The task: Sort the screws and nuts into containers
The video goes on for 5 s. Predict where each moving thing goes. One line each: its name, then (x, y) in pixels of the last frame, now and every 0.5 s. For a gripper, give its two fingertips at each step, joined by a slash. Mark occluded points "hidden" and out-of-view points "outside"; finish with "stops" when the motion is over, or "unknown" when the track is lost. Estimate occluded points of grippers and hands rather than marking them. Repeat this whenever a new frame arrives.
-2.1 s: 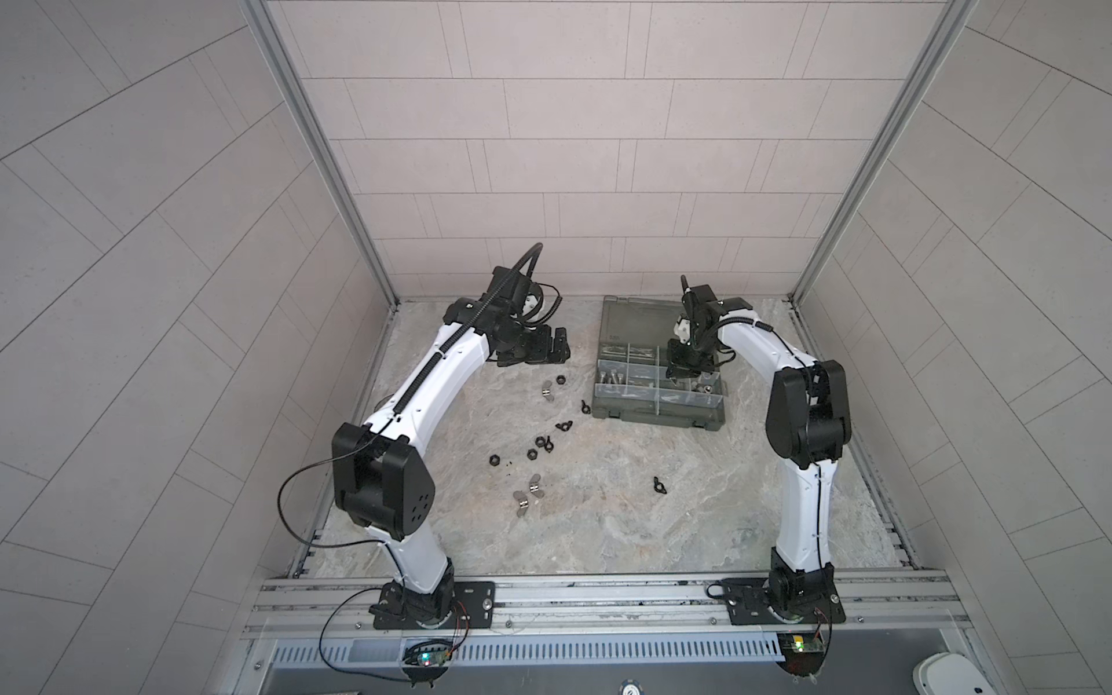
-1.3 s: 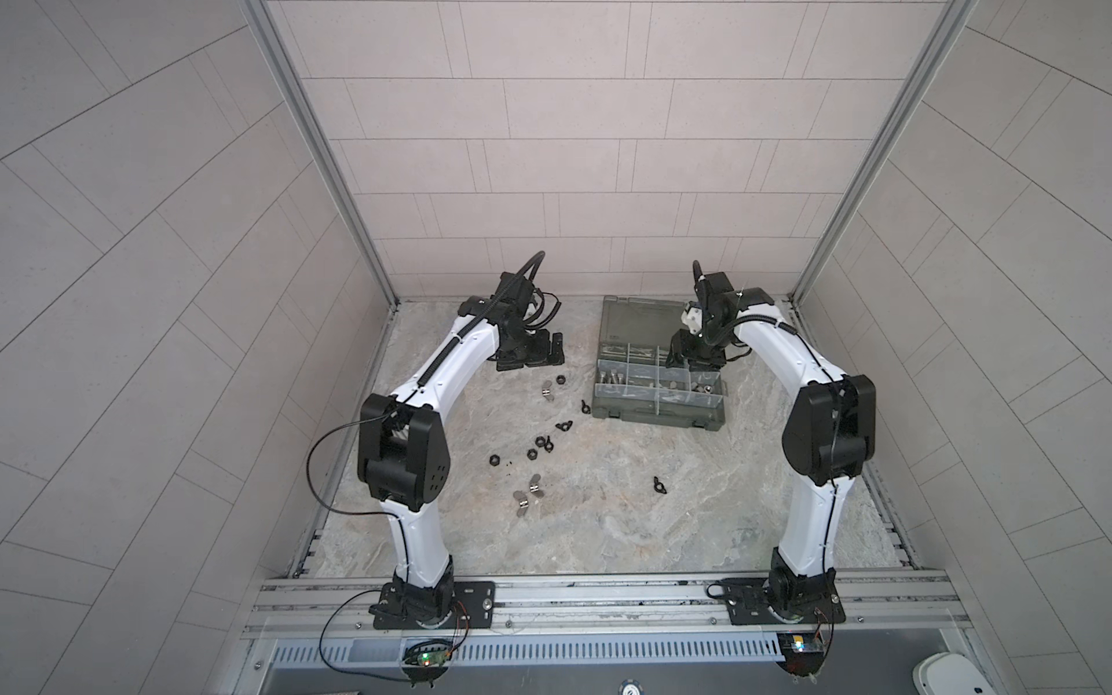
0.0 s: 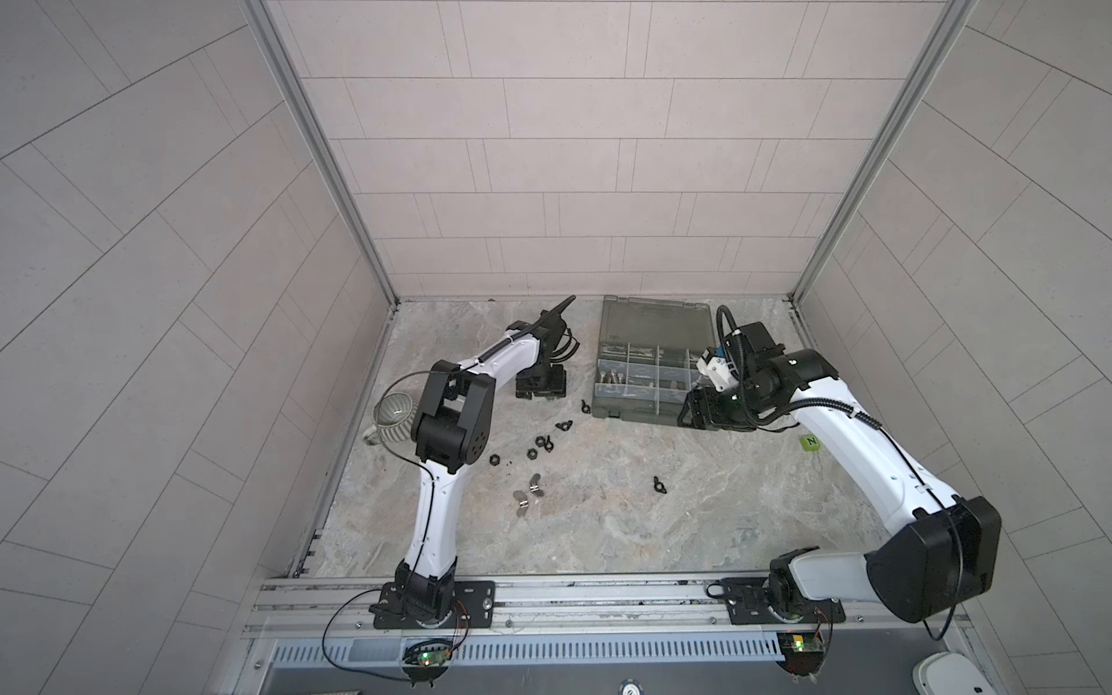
silver wing nut: (547, 389) (547, 389) (547, 391) (552, 387) hidden hidden hidden (669, 384) (669, 384) hidden hidden
left gripper: (561, 394)/(537, 391) (559, 394)/(537, 391) (554, 392)/(543, 389) (558, 386)/(549, 384) (600, 381)/(591, 380) (650, 378)/(641, 378) (666, 380)/(657, 380) (674, 379)/(656, 379) (622, 370)/(609, 359) (579, 407)/(571, 393) (559, 435)/(556, 421)
right gripper: (679, 424)/(686, 408) (683, 429)/(688, 414) (683, 429)/(688, 414) (683, 433)/(689, 417) (693, 434)/(700, 419) (705, 433)/(712, 419) (718, 440)/(725, 426) (731, 444)/(738, 430) (714, 442)/(719, 428) (675, 439)/(681, 424) (655, 437)/(662, 422)

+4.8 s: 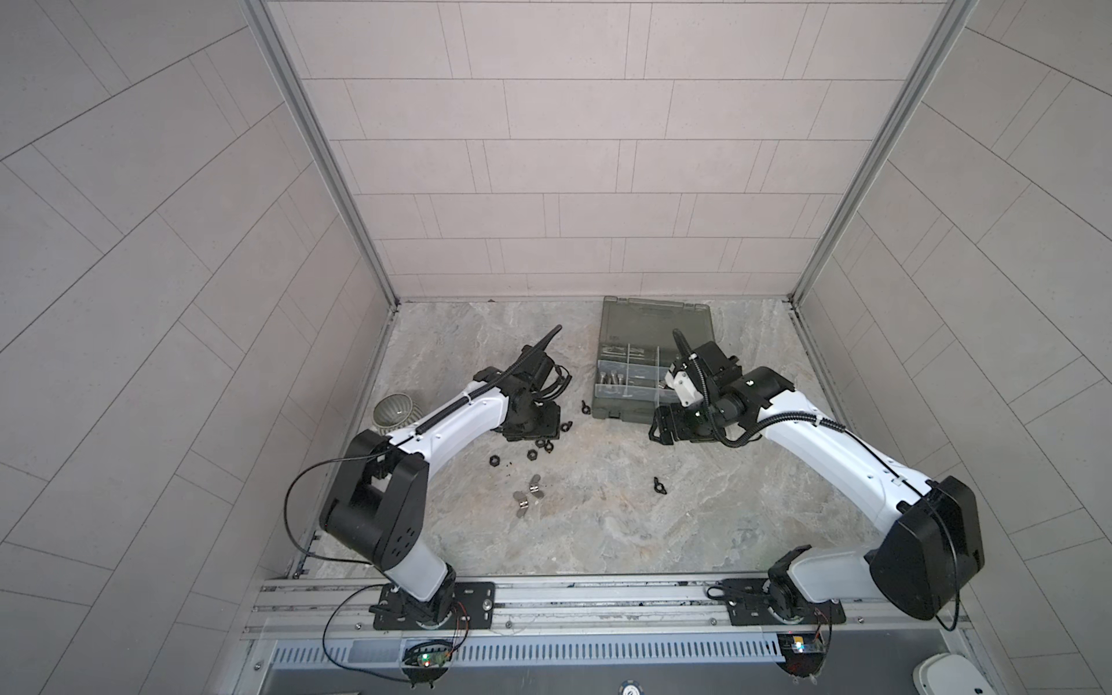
left gripper: (558, 436)/(551, 422) (562, 435)/(563, 418) (566, 433)/(575, 414) (569, 433)/(580, 415) (572, 433)/(582, 417) stops
right gripper: (650, 438)/(657, 422) (663, 436)/(670, 421) (677, 435)/(684, 421) (685, 439)/(692, 424) (692, 445)/(698, 429) (699, 448)/(706, 432) stops

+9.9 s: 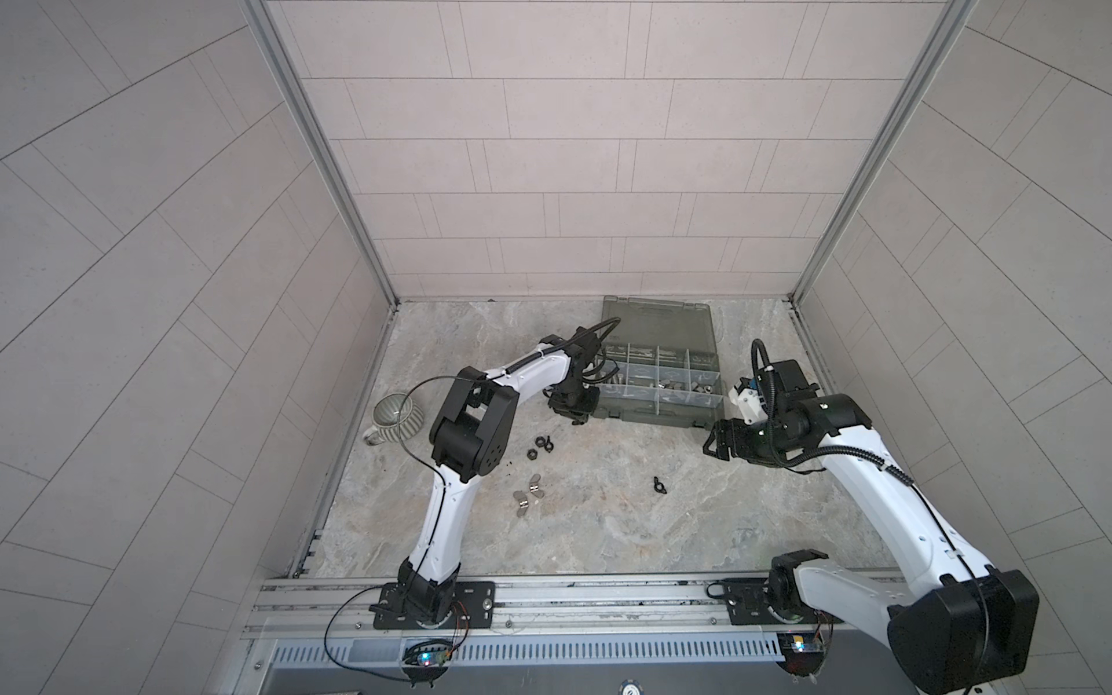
black eye bolt: (577, 419) (574, 418) (584, 402) (609, 377) (623, 377) (635, 380) stops
left gripper: (573, 417)/(582, 417) (570, 416)/(579, 416) (581, 400)/(589, 400) (606, 376)/(614, 376) (620, 375)/(629, 375) (632, 378)/(640, 378) (640, 376)/(652, 371) (619, 386)/(630, 371) (571, 414)/(577, 387) (553, 429)/(558, 398) (545, 432)/(550, 399)
right gripper: (704, 450)/(711, 434) (704, 449)/(711, 434) (704, 448)/(711, 434) (705, 448)/(712, 434) (710, 447)/(716, 434) (716, 445)/(722, 431) (708, 449)/(713, 434) (685, 468)/(687, 451) (661, 494)/(658, 474) stops

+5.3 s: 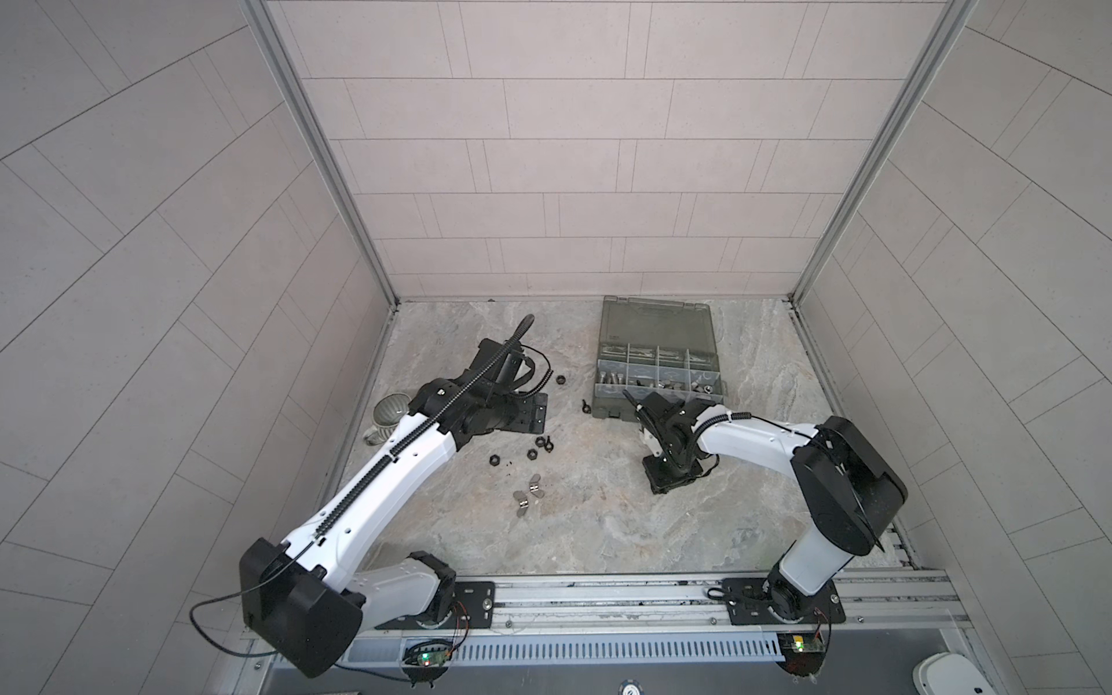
black eye bolt: hidden (660, 487) (657, 473) (645, 415) (641, 375) (645, 377) (646, 382) stops
left gripper: (542, 433)/(546, 400) (540, 433)/(546, 400) (549, 422)/(554, 391) (558, 401)/(563, 374) (549, 393)/(549, 367) (546, 387)/(542, 363) (549, 387)/(546, 363) (561, 394)/(557, 371) (581, 398)/(576, 379) (593, 396)/(578, 387) (600, 400)/(579, 395)
right gripper: (659, 492)/(648, 474) (662, 488)/(655, 483) (659, 476)/(652, 469) (646, 419)/(639, 414) (643, 377)/(636, 374) (646, 377)/(638, 374) (652, 373)/(640, 366) (667, 380)/(661, 366) (694, 421)/(689, 406) (708, 426)/(703, 412) (718, 431)/(712, 417)

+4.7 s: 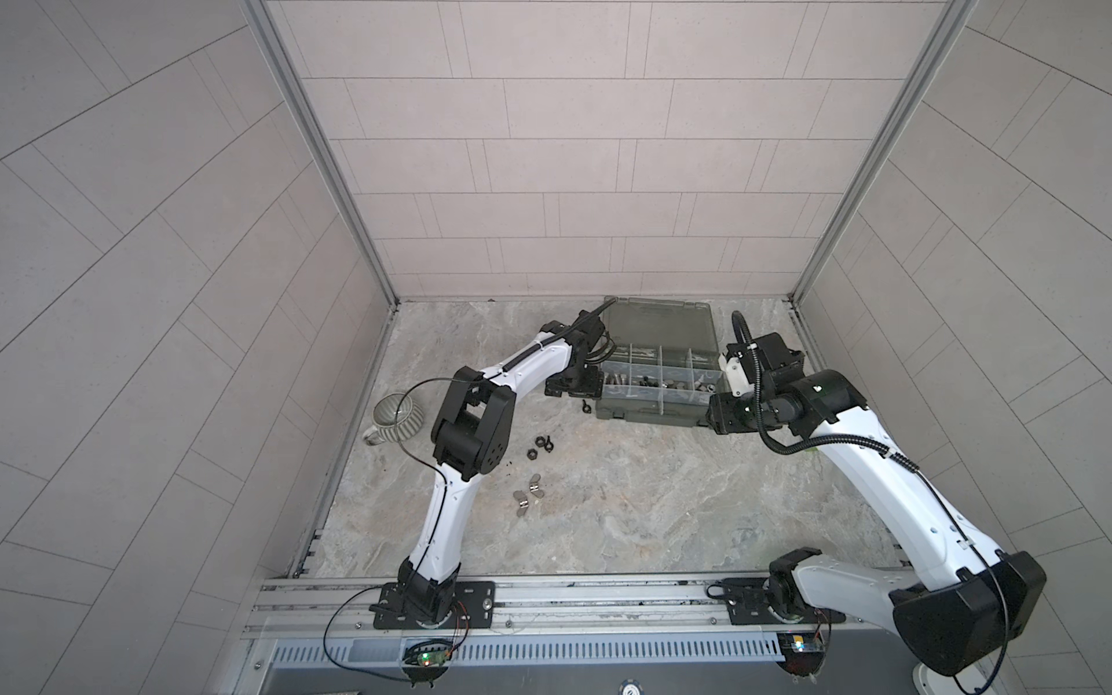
black eye bolt: (586, 407) (586, 407) (586, 407) (586, 407) (586, 407) (586, 407) (586, 407) (586, 407) (587, 398) (594, 383) hidden
left gripper: (599, 396)/(580, 391) (601, 403)/(579, 398) (599, 410)/(575, 405) (599, 407)/(579, 405) (598, 408)/(579, 406) (596, 410)/(580, 407) (592, 408)/(582, 407) (591, 407)/(582, 405) (593, 398)/(584, 396) (599, 383)/(591, 381) (630, 379)/(622, 377)
right gripper: (712, 427)/(707, 414) (721, 433)/(716, 419) (723, 441)/(718, 427) (695, 438)/(700, 426) stops

